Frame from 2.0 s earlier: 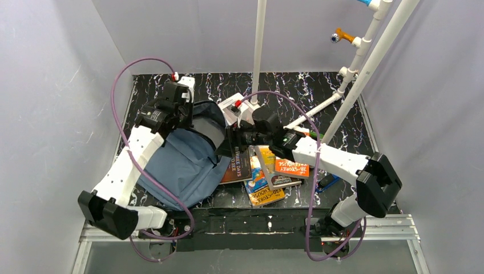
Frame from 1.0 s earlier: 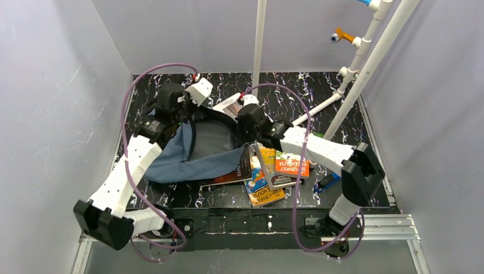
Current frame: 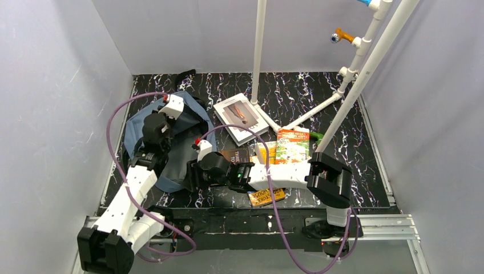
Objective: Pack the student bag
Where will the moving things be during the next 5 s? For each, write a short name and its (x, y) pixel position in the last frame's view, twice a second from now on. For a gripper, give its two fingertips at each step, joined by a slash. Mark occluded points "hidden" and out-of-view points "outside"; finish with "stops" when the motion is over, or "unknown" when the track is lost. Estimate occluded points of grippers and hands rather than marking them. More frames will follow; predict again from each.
dark Three Days to See book: (226, 165) (226, 165) (226, 165) (225, 165) (223, 166) (232, 166) (246, 163) (243, 156) (237, 139) (220, 140) (201, 148)
robot's left gripper: (158, 114)/(158, 114) (162, 114)/(162, 114) (166, 115)/(166, 115) (168, 116)/(168, 116) (169, 117)/(169, 117) (170, 117)/(170, 117) (170, 117)/(170, 117) (173, 118)/(173, 118) (173, 118)/(173, 118) (168, 114)/(168, 114) (169, 112)/(169, 112)
robot's right gripper: (181, 184)/(191, 179) (203, 160)/(222, 150) (237, 152)/(256, 148) (233, 157)/(251, 155) (239, 153)/(243, 153) (251, 148)/(252, 148) (270, 149)/(271, 149) (265, 140)/(266, 140) (256, 119)/(256, 119) (237, 133)/(238, 133) (224, 133)/(224, 133)

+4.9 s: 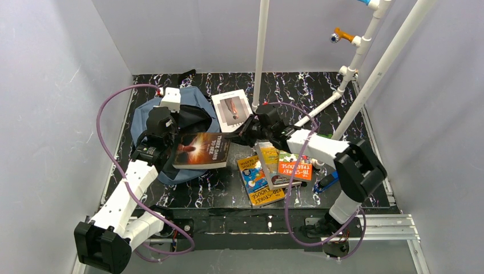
dark Three Days to See book: (202, 150) (198, 137) (195, 128) (187, 142) (185, 149) (184, 150) (186, 136) (186, 128) (185, 131) (182, 141) hidden
robot's right gripper: (227, 138)/(228, 138) (223, 129)/(223, 130) (211, 120)/(211, 121) (202, 135)/(203, 136) (194, 141)/(200, 144) (195, 144)/(195, 144) (196, 115)/(197, 116) (189, 116)/(190, 118) (184, 135)/(192, 143) (237, 144)/(257, 139) (254, 140)/(274, 133)

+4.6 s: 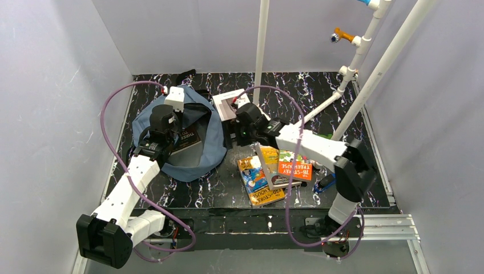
robot's left gripper: (175, 113)/(175, 113) (175, 115)/(175, 115) (167, 115)/(189, 116) (233, 122)/(240, 120) (222, 130)/(233, 126) (226, 133)/(235, 129) (228, 129)/(233, 127) (229, 128)/(232, 126) (231, 123)/(231, 123) (234, 120)/(234, 120) (235, 121)/(235, 121)
robot's right gripper: (224, 144)/(243, 139) (257, 142)/(278, 135) (244, 133)/(264, 128) (251, 123)/(269, 123) (249, 123)/(266, 123) (246, 122)/(261, 123) (245, 122)/(260, 121) (244, 122)/(257, 122) (243, 119)/(259, 123) (244, 115)/(250, 131) (243, 109)/(243, 127)

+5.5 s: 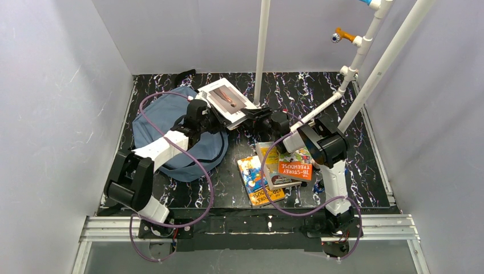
white book with cover photo: (227, 103) (220, 105) (205, 111) (199, 113) (203, 117) (207, 122) (217, 125) (221, 124) (234, 127) (239, 131) (242, 136)
robot's left gripper: (231, 123)/(231, 123) (202, 128)/(217, 119) (194, 136)/(201, 120) (198, 129)/(200, 123) (197, 138)/(200, 133) (202, 138)/(204, 134) (207, 142)/(208, 139) (209, 141)/(211, 138) (167, 149)/(183, 141) (185, 147)/(204, 148) (201, 150)/(214, 160)
robot's right gripper: (241, 110)/(240, 118) (236, 108)/(235, 116) (223, 115)/(221, 124) (219, 120)/(218, 129) (217, 142)/(223, 151) (232, 145)/(237, 147) (234, 134)/(231, 140) (234, 131)/(231, 136) (232, 137)/(233, 142) (244, 137)/(252, 138) (256, 142)/(264, 142)

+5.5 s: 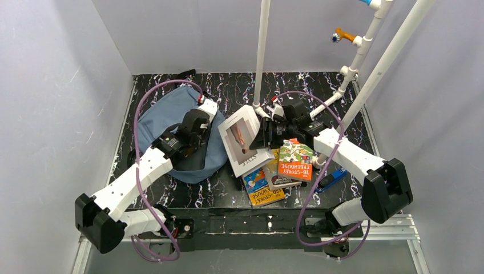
blue backpack: (182, 134) (188, 142) (188, 142) stops
white book with cover photo: (246, 141) (221, 160) (198, 151) (197, 149) (193, 146) (189, 144) (188, 142) hidden hidden hidden hidden
robot's left gripper: (194, 130)/(194, 130) (193, 124)/(193, 124) (197, 130)/(197, 130) (197, 131)/(197, 131) (198, 131)/(198, 131) (199, 132)/(199, 132) (198, 131)/(198, 131) (199, 132)/(199, 132) (203, 136)/(204, 136) stops
robot's right gripper: (249, 147)/(256, 148) (225, 162)/(230, 166) (200, 142)/(202, 149) (201, 140)/(212, 149) (216, 158)/(229, 158) (200, 142)/(204, 143) (213, 148)/(225, 149) (258, 146)/(279, 142) (275, 140)/(297, 137) (275, 135)/(294, 133) (282, 137)/(297, 134)

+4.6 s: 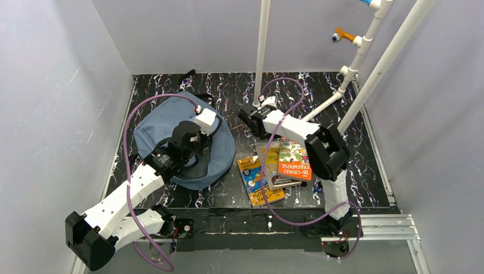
orange Treehouse book: (296, 155) (296, 155) (297, 156) (283, 153) (261, 149) (246, 147) (243, 146) (224, 129) (202, 108) (211, 105) (235, 102)
robot's left gripper: (203, 136)/(203, 136) (203, 136)/(203, 136) (203, 136)/(203, 136) (205, 136)/(210, 139) (230, 134)/(248, 140) (241, 144)/(257, 149) (236, 146)/(239, 147) (201, 125)/(203, 123) (198, 115)/(198, 113) (200, 120)/(200, 113) (186, 136)/(206, 135)
robot's right gripper: (274, 135)/(293, 132) (282, 137)/(297, 134) (287, 137)/(293, 135) (271, 128)/(277, 127) (248, 124)/(254, 124) (244, 120)/(250, 122) (238, 114)/(261, 114) (232, 140)/(244, 141) (211, 119)/(215, 130) (212, 117)/(212, 121) (247, 114)/(253, 114)

